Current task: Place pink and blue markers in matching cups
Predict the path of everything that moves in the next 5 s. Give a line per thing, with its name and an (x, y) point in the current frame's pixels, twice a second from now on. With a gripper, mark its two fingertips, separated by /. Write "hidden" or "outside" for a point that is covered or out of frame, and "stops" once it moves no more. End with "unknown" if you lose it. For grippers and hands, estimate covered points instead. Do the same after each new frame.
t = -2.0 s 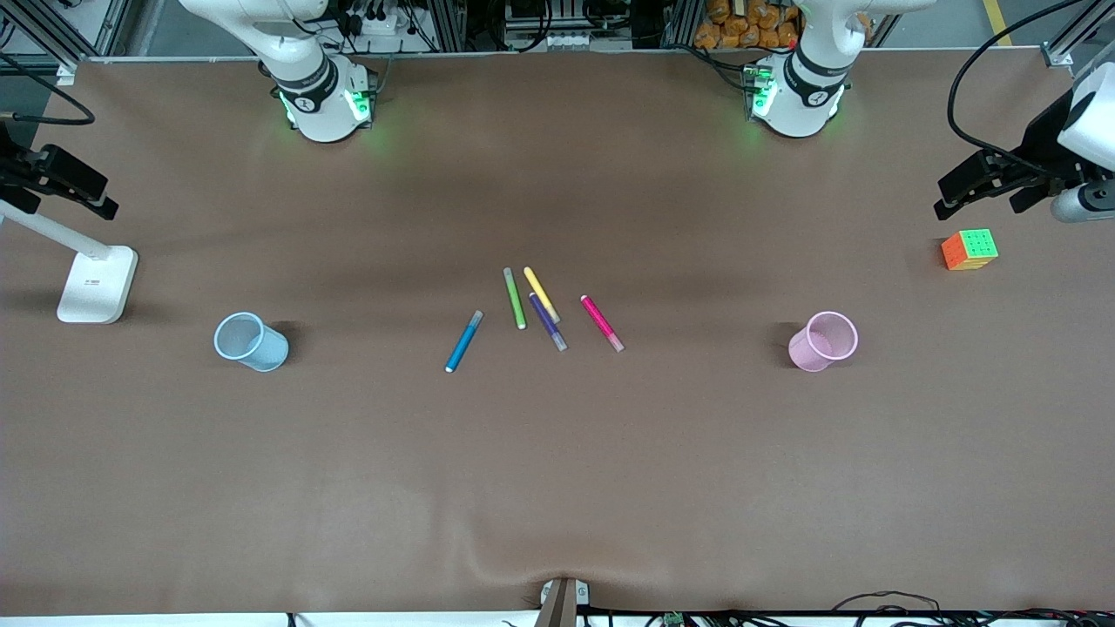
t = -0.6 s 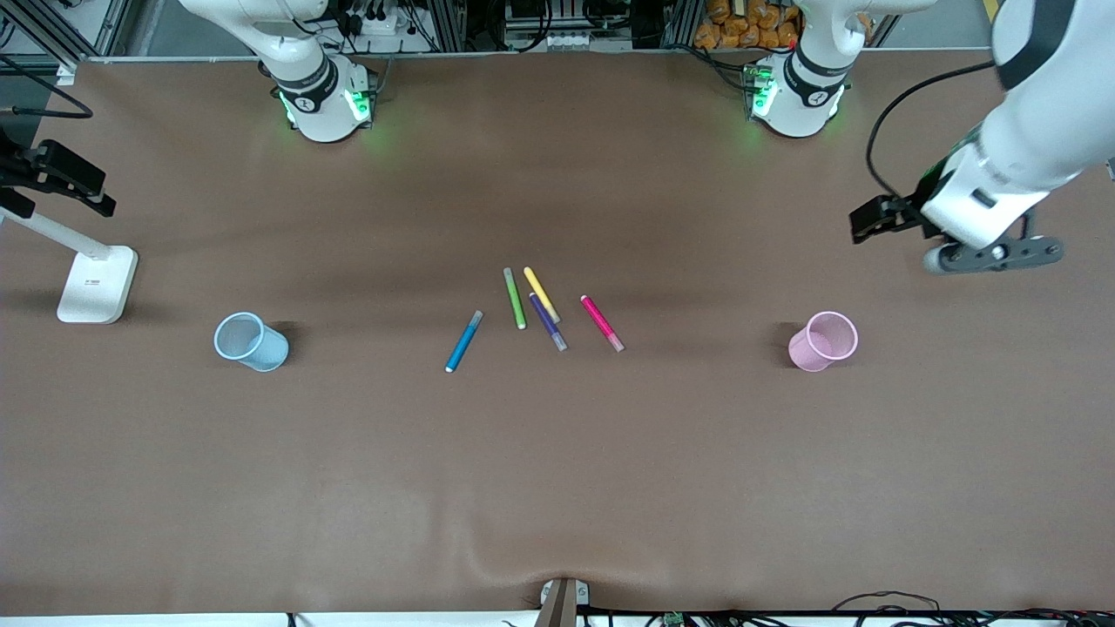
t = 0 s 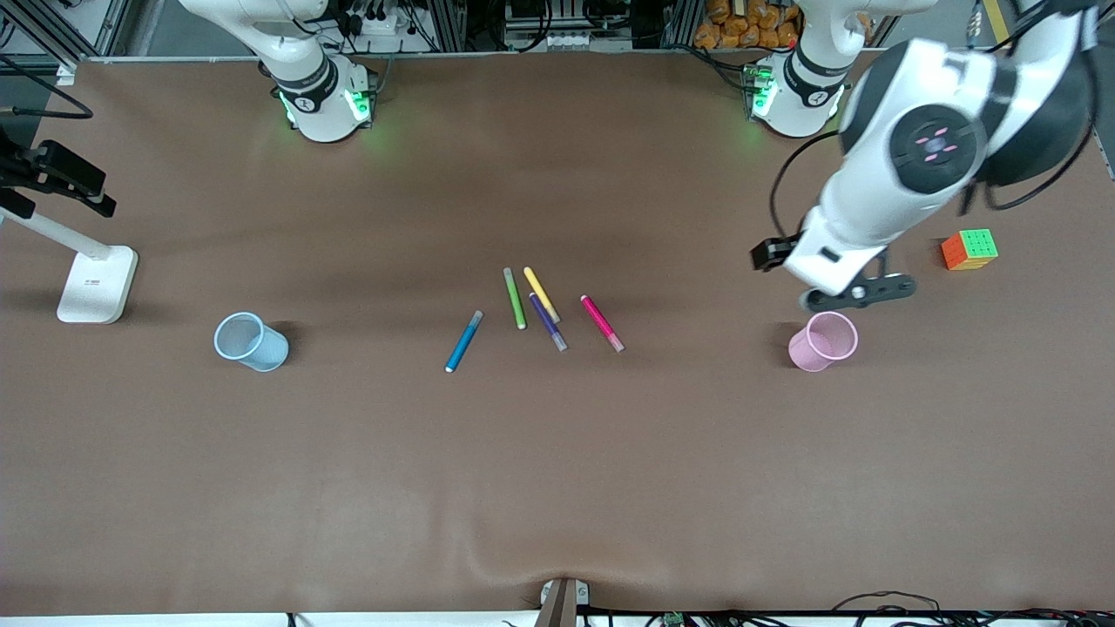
pink marker: (601, 322) (601, 322) (601, 322) (601, 322) (601, 322) (601, 322) (601, 322) (602, 322) (604, 322) (625, 326) (653, 331)
robot's left gripper: (767, 269)/(828, 257) (695, 293)/(748, 276) (648, 319)/(694, 299) (618, 333)/(660, 313) (604, 344)/(643, 323) (596, 345)/(633, 324) (602, 343)/(627, 329) (606, 341)/(623, 332) (612, 340)/(619, 336) (618, 350)/(625, 346) (647, 353)/(654, 348)
robot's right gripper: (36, 213)/(111, 211) (37, 213)/(112, 211) (42, 214)/(117, 211) (76, 245)/(145, 242) (83, 257)/(151, 254) (86, 259)/(155, 255) (141, 272)/(207, 274) (189, 286)/(247, 294) (256, 300)/(309, 315) (350, 317)/(397, 341) (409, 323)/(453, 348)

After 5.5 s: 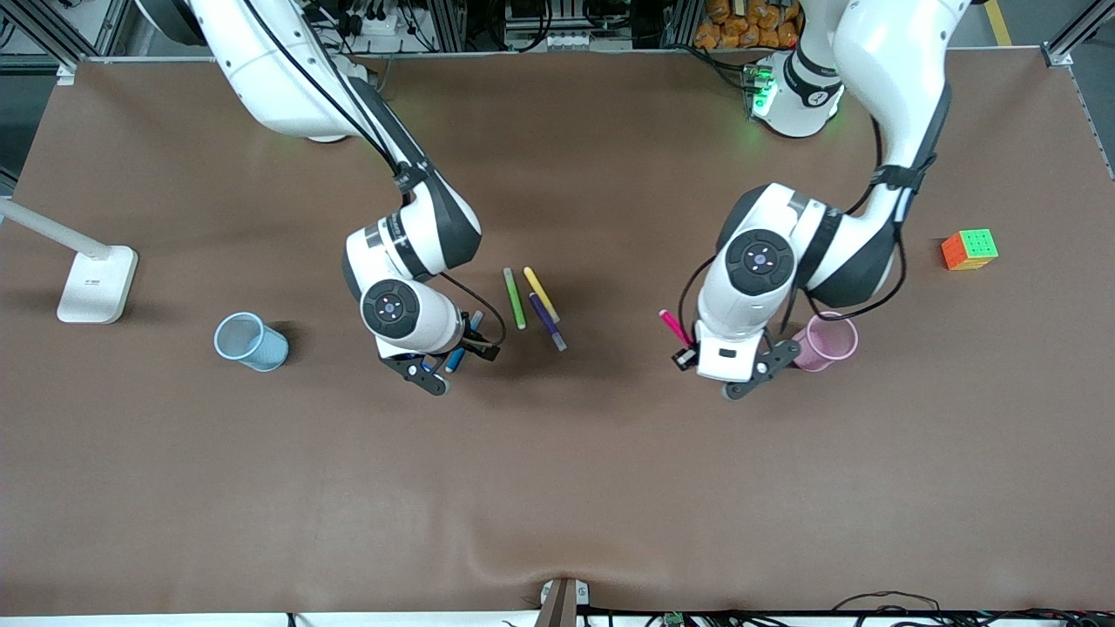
pink marker: (683, 336) (742, 339) (793, 337) (814, 334) hidden hidden hidden hidden hidden (822, 343) (822, 343)
blue marker: (463, 341) (463, 341) (463, 341) (461, 342) (446, 345) (406, 350) (295, 369) (231, 382) (218, 374) (219, 366) (229, 362)
robot's left gripper: (700, 360)/(707, 354) (763, 365)/(771, 359) (817, 361)/(824, 354) (853, 357)/(860, 349) (887, 359)/(893, 350) (879, 365)/(883, 356) (871, 364)/(876, 354) (858, 368)/(871, 344) (847, 358)/(870, 326) (851, 341)/(886, 305) (876, 321)/(920, 289)
robot's right gripper: (447, 323)/(487, 347) (450, 331)/(489, 346) (446, 347)/(477, 357) (442, 358)/(459, 364) (444, 365)/(452, 368) (395, 376)/(404, 378) (281, 398)/(291, 399) (217, 412)/(227, 411) (200, 394)/(210, 393) (212, 388)/(222, 386) (219, 385)/(229, 383)

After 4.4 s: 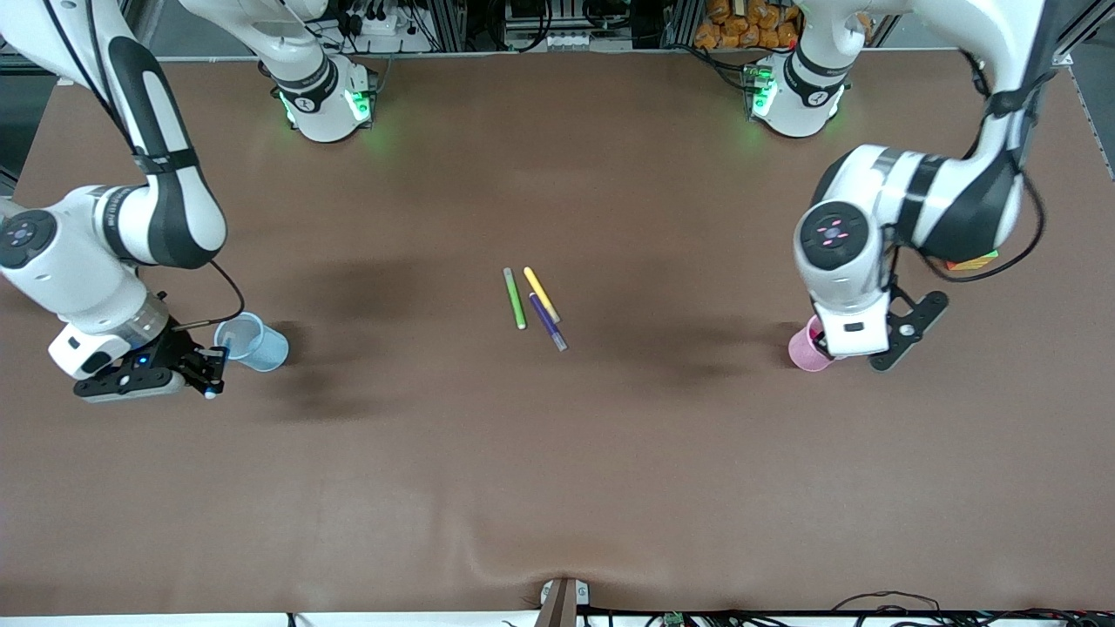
blue marker: (216, 367) (226, 363) (231, 361) (236, 354) (242, 347) stops
robot's left gripper: (846, 347)/(878, 310) (869, 327)/(911, 293) (894, 303)/(945, 278) (908, 268)/(966, 251) (950, 240)/(1018, 228) (977, 216)/(1051, 205) (982, 211)/(1058, 200) (980, 210)/(1055, 200) (976, 211)/(1050, 202) stops
robot's right gripper: (207, 390)/(217, 389) (218, 386)/(228, 384) (222, 382)/(232, 381) (217, 380)/(235, 378) (183, 377)/(236, 368) (125, 355)/(184, 348) (69, 277)/(133, 280) (42, 212)/(111, 214) (70, 200)/(137, 205) (88, 201)/(155, 203) (80, 206)/(148, 207)

